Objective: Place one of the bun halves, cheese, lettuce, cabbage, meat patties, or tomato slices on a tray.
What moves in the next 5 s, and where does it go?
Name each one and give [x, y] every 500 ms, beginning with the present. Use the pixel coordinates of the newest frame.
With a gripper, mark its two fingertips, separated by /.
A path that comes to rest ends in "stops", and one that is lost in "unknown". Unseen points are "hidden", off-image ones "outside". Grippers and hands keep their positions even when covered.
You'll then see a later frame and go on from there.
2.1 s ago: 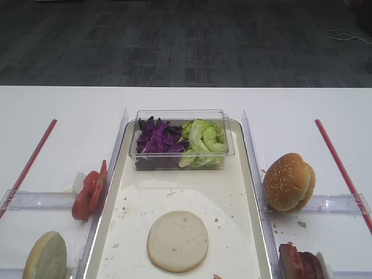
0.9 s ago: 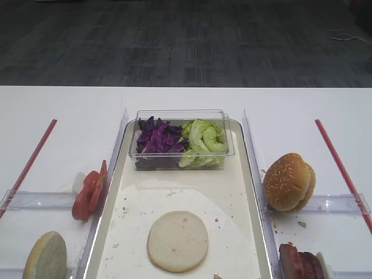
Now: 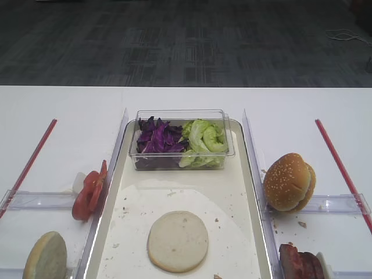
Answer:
robot's right gripper: outside outside outside outside outside [347, 115]/outside [322, 98]/[349, 98] [316, 93]/[342, 94] [267, 101]/[292, 101] [209, 110]/[232, 107] [190, 129]/[212, 126]

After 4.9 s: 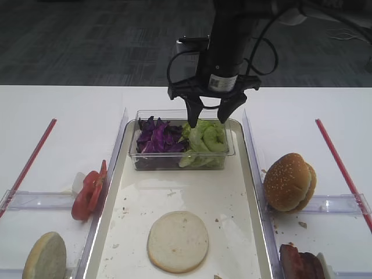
green lettuce leaf: [206, 137] [206, 137] [206, 137] [206, 137] [206, 137] [204, 138] [203, 138] [203, 131] [203, 121] [210, 117] [229, 134]
robot's right gripper: [193, 125]/[215, 122] [184, 130]/[205, 128] [187, 137]/[208, 135] [193, 138]/[214, 136] [194, 142]/[213, 140] [197, 142]/[210, 141] [203, 141]/[204, 141] [199, 134]/[200, 134] [197, 108]/[198, 108] [206, 112]/[207, 112] [225, 129]/[226, 128]

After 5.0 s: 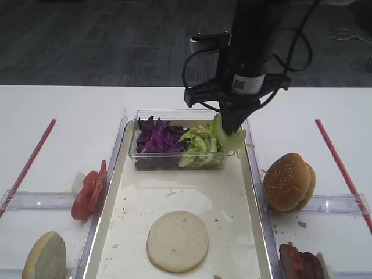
green lettuce leaf: [230, 135] [237, 172] [218, 203] [200, 224] [188, 237] [177, 239] [178, 239] stops
robot's right gripper: [227, 131]/[228, 131] [235, 168]/[236, 168] [213, 195]/[214, 195] [191, 210]/[192, 209] [175, 238]/[176, 237] [175, 243]/[176, 243] [178, 242]/[179, 241] [168, 259]/[191, 228] [160, 246]/[186, 215] [136, 203]/[167, 177] [154, 186]/[183, 164]

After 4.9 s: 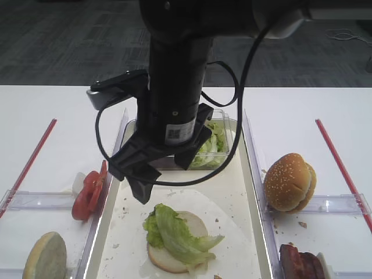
robot's right gripper: [143, 196]/[174, 171] [212, 145]/[239, 132] [295, 114]/[325, 111] [337, 108]/[370, 109] [338, 107]/[371, 108] [366, 148]/outside outside outside outside outside outside

